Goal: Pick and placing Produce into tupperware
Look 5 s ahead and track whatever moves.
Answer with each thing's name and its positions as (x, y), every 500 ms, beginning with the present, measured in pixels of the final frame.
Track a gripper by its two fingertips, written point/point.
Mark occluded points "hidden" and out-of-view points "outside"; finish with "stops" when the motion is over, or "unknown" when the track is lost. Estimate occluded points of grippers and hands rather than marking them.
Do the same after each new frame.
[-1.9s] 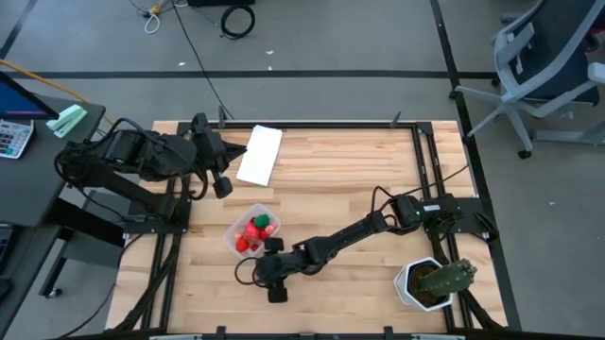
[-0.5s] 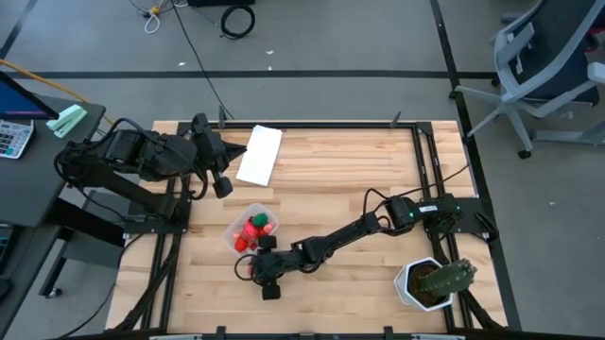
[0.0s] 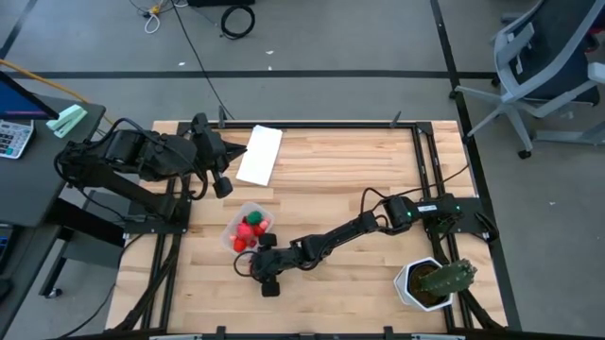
robot's left gripper: (246, 148)/(247, 150) (246, 148)/(247, 150) (245, 149)/(246, 151) (245, 148)/(246, 151) (245, 148)/(246, 151) (213, 148)/(213, 150) (205, 161)/(205, 163) (242, 181)/(242, 183) (233, 172)/(233, 174) (229, 173)/(229, 175) (238, 179)/(238, 180)
robot's right gripper: (249, 276)/(249, 263) (249, 272)/(249, 268) (240, 250)/(240, 248) (249, 249)/(249, 241) (250, 234)/(251, 220) (352, 191)/(356, 178) (374, 208)/(377, 196) (374, 208)/(372, 196) (371, 203)/(370, 192) stops

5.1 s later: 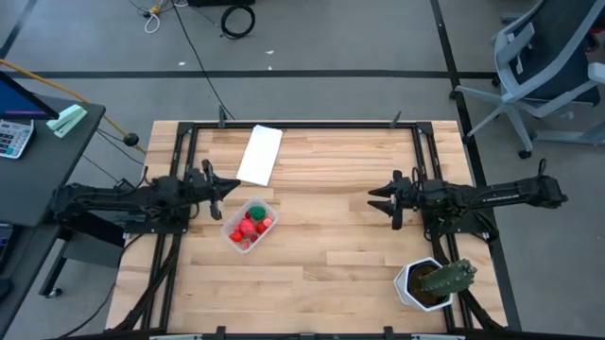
robot's left gripper: (240, 181)/(240, 182) (241, 182)/(241, 183) (237, 180)/(238, 182) (227, 174)/(228, 175) (227, 172)/(227, 173) (226, 165)/(226, 167) stops

